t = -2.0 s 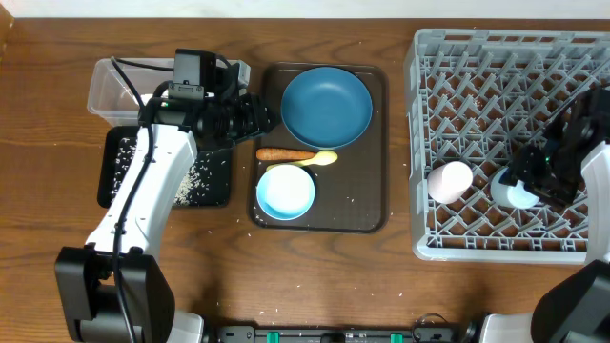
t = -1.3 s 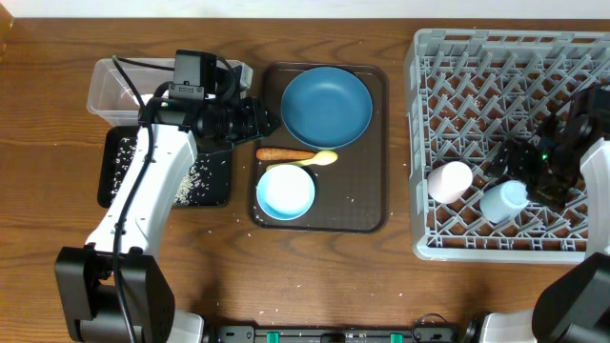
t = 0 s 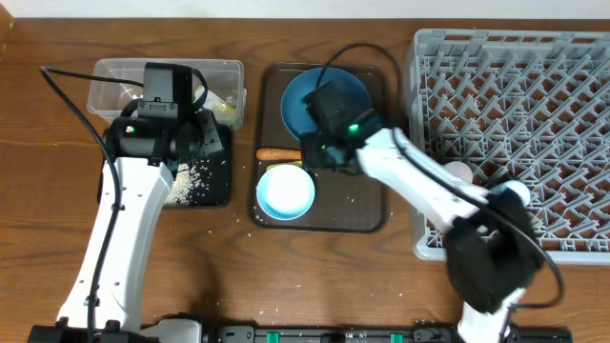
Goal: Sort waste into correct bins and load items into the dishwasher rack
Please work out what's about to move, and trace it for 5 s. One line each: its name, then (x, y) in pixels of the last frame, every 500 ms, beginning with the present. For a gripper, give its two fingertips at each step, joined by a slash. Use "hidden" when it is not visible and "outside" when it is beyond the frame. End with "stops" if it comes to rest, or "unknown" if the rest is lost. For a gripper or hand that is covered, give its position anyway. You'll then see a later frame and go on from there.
light blue bowl: (285, 192) (273, 197) (273, 198) (273, 199) (292, 171) (381, 83) (475, 17) (486, 39) (490, 56) (491, 62) (467, 82)
robot's left gripper: (185, 140)/(211, 133) (182, 141)/(212, 133) (180, 141)/(214, 132) (177, 142)/(217, 131) stops
robot's right gripper: (304, 158)/(326, 157) (304, 173)/(317, 172) (286, 169)/(312, 164) (286, 190)/(301, 186) (305, 184)/(305, 184) (452, 43)/(452, 43) (514, 9)/(514, 9) (498, 34)/(498, 34) (518, 45)/(518, 45) (504, 53)/(504, 53) (447, 59)/(467, 47)

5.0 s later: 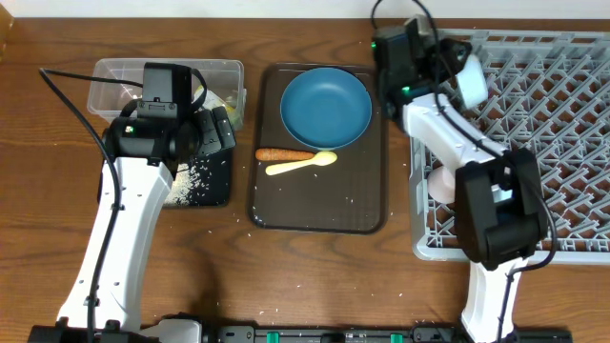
dark blue plate: (326, 108) (326, 108) (326, 108) (321, 115) (316, 123) (321, 117) hidden hidden hidden (606, 102) (600, 109)
yellow spoon: (303, 163) (303, 163) (303, 163) (298, 180) (293, 197) (288, 201) stops
orange carrot: (284, 154) (284, 154) (284, 154) (282, 160) (281, 165) stops
robot's right gripper: (447, 59)/(467, 47) (398, 71)/(434, 51) (333, 94)/(370, 86) (345, 124)/(368, 127) (360, 133)/(361, 133) (361, 126)/(361, 126) (441, 34)/(441, 34) outside outside outside outside

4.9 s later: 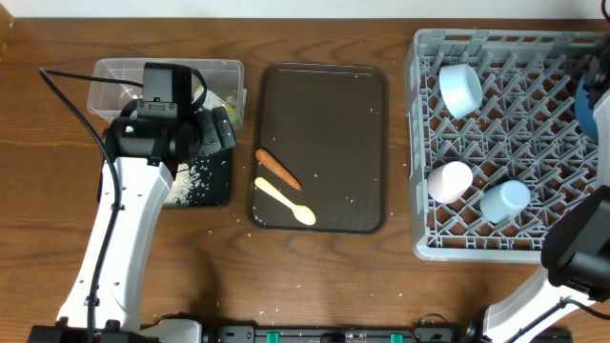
dark blue plate: (603, 107) (585, 116) (567, 126) (556, 130) stops
yellow spoon: (287, 202) (287, 202) (287, 202) (287, 202) (287, 202) (287, 202) (287, 202) (287, 202) (283, 202) (284, 195) (295, 177)
robot's right gripper: outside outside (546, 56)/(592, 36) (462, 53)/(514, 35) (321, 85)/(352, 71) (283, 139)/(311, 127) (278, 203)/(304, 185) (290, 222)/(312, 208) (295, 222)/(304, 217) (287, 221)/(287, 221) (293, 216)/(293, 216)

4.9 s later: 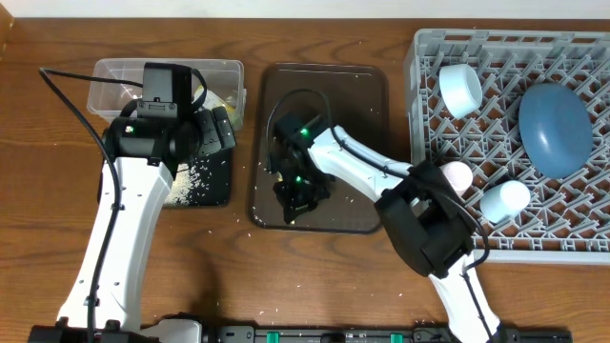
yellow spoon: (286, 192) (329, 114) (402, 86) (445, 69) hidden hidden hidden hidden hidden hidden hidden
orange carrot: hidden (311, 146) (311, 146) (311, 146) (311, 146) (311, 146) (311, 146) (311, 146) (311, 149) (283, 146) (233, 162)
robot's left gripper: (173, 144)/(222, 130) (173, 144)/(222, 130) (173, 144)/(222, 130) (173, 144)/(222, 130) (173, 143)/(222, 129) (214, 112)/(259, 101) (287, 133)/(328, 126) (292, 138)/(321, 132) (302, 138)/(310, 136) (267, 126)/(276, 125) (178, 150)/(185, 144)
robot's right gripper: (289, 219)/(289, 219) (329, 158)/(329, 158) (435, 114)/(435, 114) (427, 121)/(446, 116) (422, 116)/(448, 110) (415, 93)/(452, 83) (435, 100)/(475, 98) (434, 105)/(476, 103) (434, 108)/(477, 106) (437, 110)/(481, 108) (437, 106)/(482, 104)

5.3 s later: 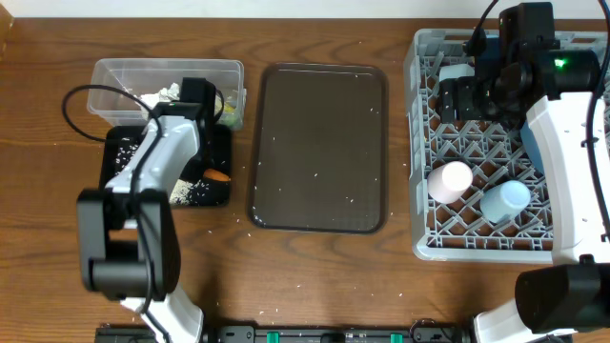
robot's left gripper: (186, 171)/(190, 164) (189, 179)/(195, 165) (179, 170)/(193, 146) (150, 162)/(173, 123) (149, 163)/(173, 122) (148, 164)/(173, 122) (148, 163)/(173, 121) (148, 164)/(173, 121) (148, 164)/(173, 121) (148, 164)/(173, 121) (142, 168)/(168, 121)
robot's right gripper: (437, 107)/(482, 105) (437, 107)/(482, 105) (437, 99)/(482, 97) (422, 93)/(463, 87) (450, 132)/(514, 115) (510, 161)/(593, 153) (484, 143)/(555, 139) (450, 190)/(505, 187) (446, 194)/(497, 192) stops

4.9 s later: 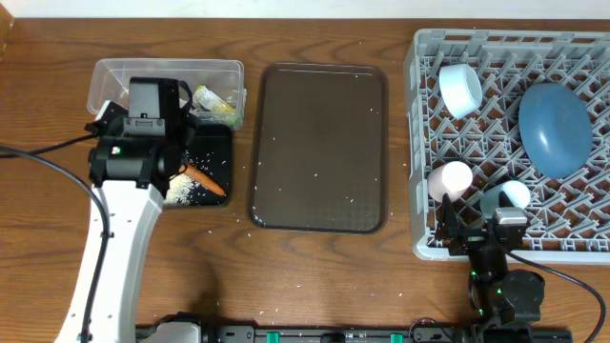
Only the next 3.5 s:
robot's left gripper: (146, 167)/(173, 122) (134, 164)/(174, 132) (144, 193)/(192, 179) (159, 194)/(210, 190) (166, 196)/(217, 194) stops

